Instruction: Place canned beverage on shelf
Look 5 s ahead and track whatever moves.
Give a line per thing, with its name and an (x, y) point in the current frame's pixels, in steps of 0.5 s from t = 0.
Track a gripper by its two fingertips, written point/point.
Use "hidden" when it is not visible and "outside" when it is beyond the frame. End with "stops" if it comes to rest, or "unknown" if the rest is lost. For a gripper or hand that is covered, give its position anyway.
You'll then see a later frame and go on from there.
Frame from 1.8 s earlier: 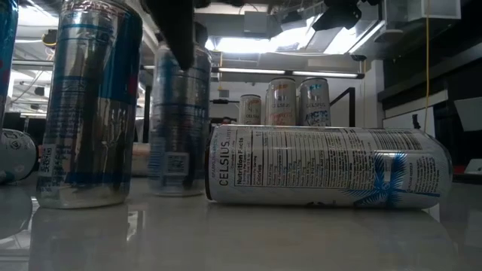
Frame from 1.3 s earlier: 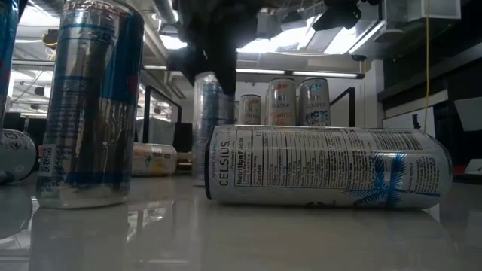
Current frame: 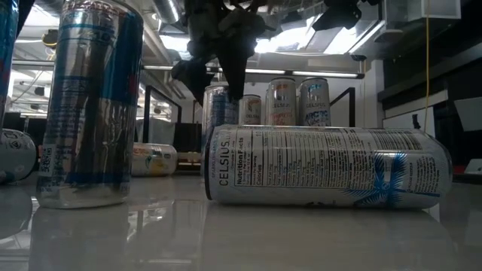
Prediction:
robot's left gripper: (211, 113)/(238, 99) (212, 113)/(236, 97) (219, 111)/(245, 94) (221, 80)/(240, 61) (189, 92)/(196, 95) (202, 104)/(211, 107) (205, 104)/(215, 105) (197, 105)/(204, 105) (192, 104)/(195, 100) (187, 104)/(191, 107) (200, 103)/(209, 105)
robot's right gripper: outside/(316, 22) outside/(315, 21) outside/(311, 16) (312, 6)/(305, 33) (294, 27)/(284, 58) (255, 67)/(251, 93) (242, 64)/(238, 91) (238, 70)/(238, 93) (236, 72)/(238, 94) (252, 81)/(246, 106) (255, 67)/(244, 97)

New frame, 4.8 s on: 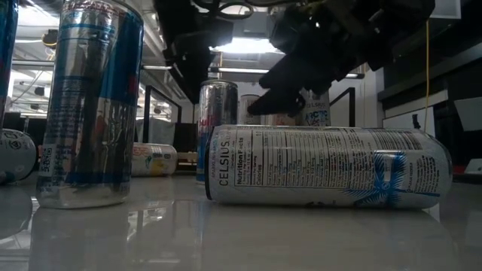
blue and silver Red Bull can: (217, 132) (216, 132) (217, 131) (218, 131) (218, 131) (218, 131) (218, 131) (218, 131) (221, 129) (228, 124) (236, 116)
robot's left gripper: (197, 104)/(206, 106) (199, 105)/(207, 104) (193, 106)/(199, 101) (190, 102)/(195, 97) (200, 82)/(196, 69) (235, 63)/(228, 45) (229, 84)/(222, 70) (231, 95)/(224, 83) (230, 94)/(225, 85) (231, 94)/(227, 87) (244, 79)/(245, 71)
robot's right gripper: (258, 75)/(248, 104) (248, 64)/(239, 92) (241, 74)/(237, 98) (239, 77)/(237, 99) (259, 70)/(253, 92) (265, 54)/(258, 78) (266, 55)/(258, 79) (266, 55)/(258, 79) (266, 55)/(258, 79) (266, 55)/(258, 79) (280, 20)/(270, 49)

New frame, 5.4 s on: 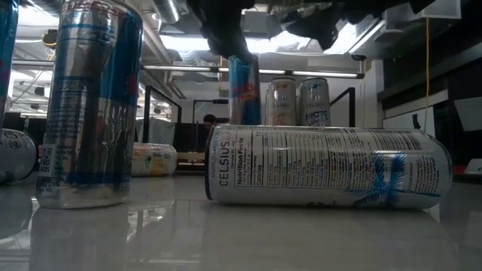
blue and silver Red Bull can: (245, 100) (233, 106) (223, 111) (222, 116) (223, 120) (222, 124) stops
robot's left gripper: (248, 68)/(250, 62) (237, 78)/(239, 75) (224, 88)/(226, 86) (224, 91)/(228, 90) (227, 106)/(230, 104) stops

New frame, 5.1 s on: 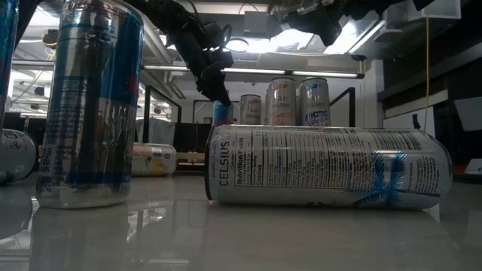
robot's left gripper: (227, 107)/(230, 105) (227, 107)/(231, 105) (225, 107)/(230, 105) (226, 88)/(230, 84) (208, 60)/(214, 47) (206, 28)/outside outside outside outside (60, 31)/(155, 30) (56, 44)/(156, 46)

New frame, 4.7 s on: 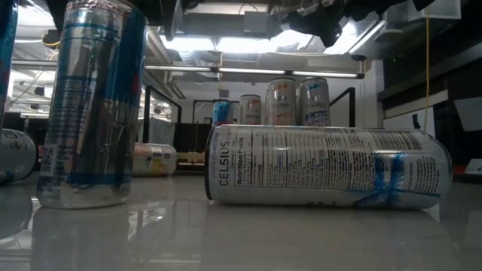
blue and silver Red Bull can: (95, 103) (94, 103) (102, 102) (116, 110) (130, 119) (143, 127) (145, 129) (148, 130) stops
robot's left gripper: (66, 41)/(162, 40) (57, 46)/(152, 48) (79, 52)/(138, 49) (144, 90)/(168, 79) (143, 103)/(147, 94) (143, 103)/(133, 93) (148, 103)/(136, 93) (151, 105)/(136, 93) (135, 102)/(139, 95) (136, 102)/(159, 99) (143, 103)/(169, 99)
robot's right gripper: outside/(292, 19) outside/(294, 22) outside/(294, 22) outside/(294, 22) outside/(291, 27) (299, 12)/(287, 42) (297, 8)/(285, 39) stops

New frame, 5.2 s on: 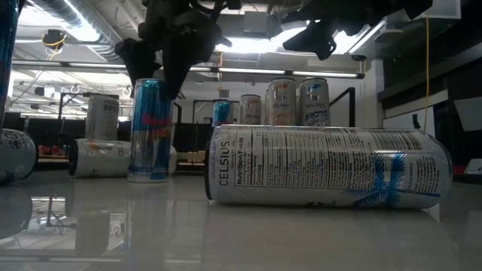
blue and silver Red Bull can: (151, 130) (154, 130) (168, 125) (198, 113) (217, 104) (218, 109) (219, 115) (217, 124) stops
robot's left gripper: (142, 103)/(169, 99) (146, 103)/(168, 101) (155, 106)/(170, 103) (203, 85)/(211, 77) (211, 85)/(214, 82) (213, 96)/(216, 94) (215, 96)/(218, 94) (213, 105)/(216, 104) (215, 106)/(218, 105) (216, 106)/(219, 105) (222, 105)/(226, 104)

